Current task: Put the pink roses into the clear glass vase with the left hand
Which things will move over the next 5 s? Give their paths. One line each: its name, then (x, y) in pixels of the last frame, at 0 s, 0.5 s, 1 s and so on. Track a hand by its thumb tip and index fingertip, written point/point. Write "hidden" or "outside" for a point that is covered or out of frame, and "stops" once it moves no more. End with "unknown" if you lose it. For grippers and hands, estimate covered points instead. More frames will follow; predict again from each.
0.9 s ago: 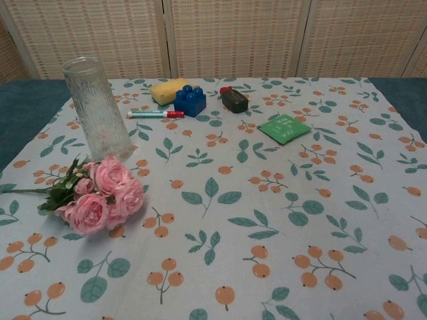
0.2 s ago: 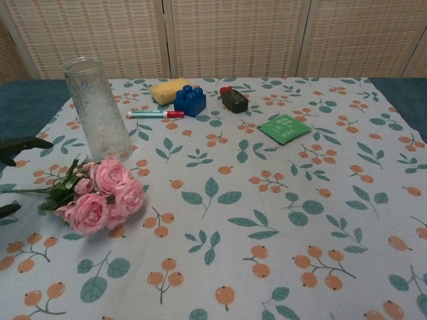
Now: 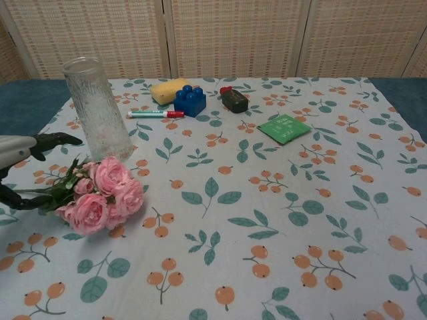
pink rose bouquet: (92, 195) (93, 195) (95, 155) (64, 63) (59, 13) (83, 21) (87, 21) (92, 33) (42, 42) (46, 43) (92, 35)
left robot hand: (52, 198)/(82, 142) (68, 210)/(105, 157) (77, 177)/(85, 137) outside outside outside outside (91, 59)/(83, 20) (60, 80)/(39, 17) (65, 97)/(46, 30) (85, 79)/(70, 11)

